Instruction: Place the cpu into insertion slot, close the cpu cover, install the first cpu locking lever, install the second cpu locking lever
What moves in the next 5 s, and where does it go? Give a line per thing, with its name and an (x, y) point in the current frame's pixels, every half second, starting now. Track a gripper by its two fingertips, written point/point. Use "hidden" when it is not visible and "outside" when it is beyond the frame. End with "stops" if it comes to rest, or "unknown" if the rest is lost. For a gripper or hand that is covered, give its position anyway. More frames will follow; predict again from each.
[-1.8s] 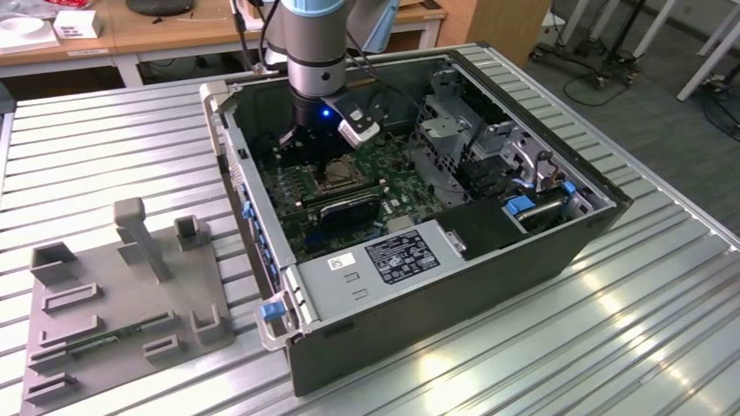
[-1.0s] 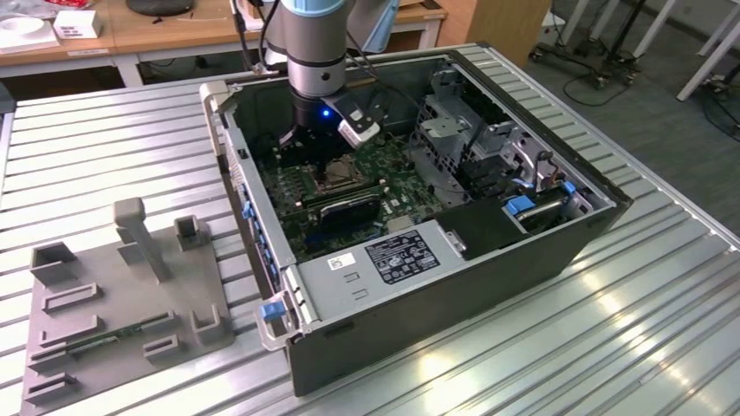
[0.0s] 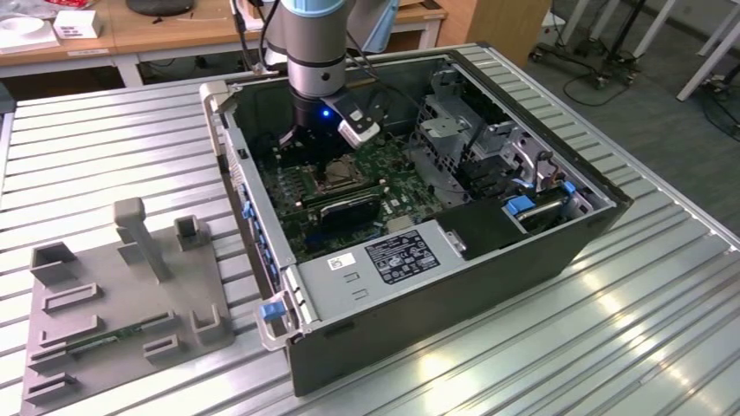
gripper: (323, 181)/(323, 181) (323, 181)/(323, 181) (323, 181)/(323, 181) (323, 181)/(323, 181) (323, 180)/(323, 180) (323, 179)/(323, 179) (323, 177)/(323, 177) (323, 173)/(323, 174) (323, 169)/(323, 169) (323, 165)/(323, 165) (323, 162)/(323, 162)

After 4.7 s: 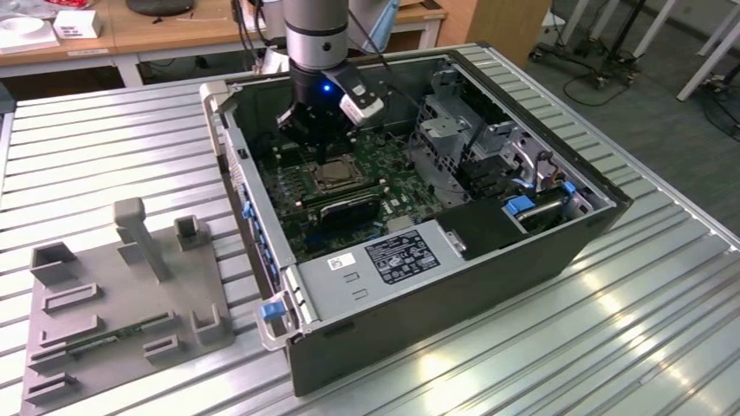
gripper: (323, 163)/(323, 163) (323, 162)/(323, 162) (323, 162)/(323, 162) (325, 162)/(325, 162) (328, 161)/(328, 161) (334, 160)/(333, 160) (339, 158)/(339, 158) stops

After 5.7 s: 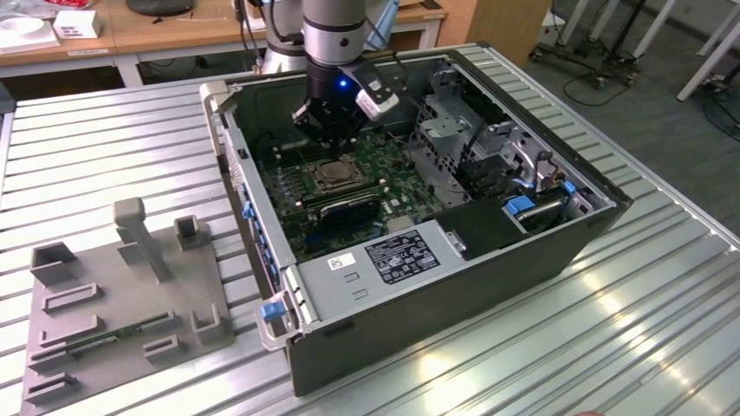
gripper: (336, 159)/(335, 159) (327, 162)/(326, 162) (317, 165)/(317, 165) (308, 167)/(307, 167) (301, 169)/(301, 169) (301, 169)/(301, 169) (301, 168)/(301, 168) (301, 164)/(301, 164) stops

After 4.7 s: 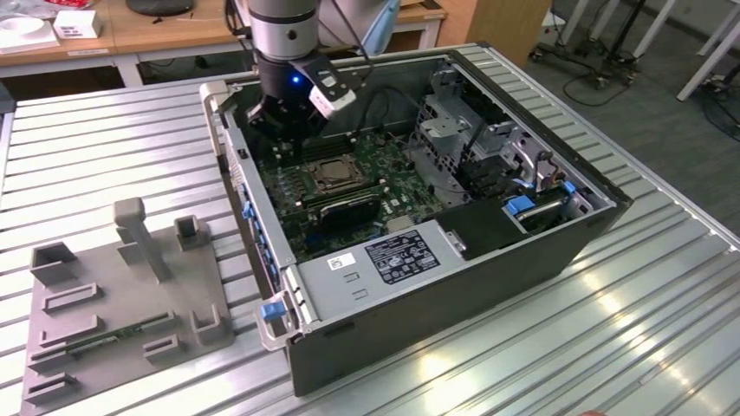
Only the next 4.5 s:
gripper: (300, 161)/(299, 161) (296, 160)/(296, 160) (292, 158)/(292, 158) stops

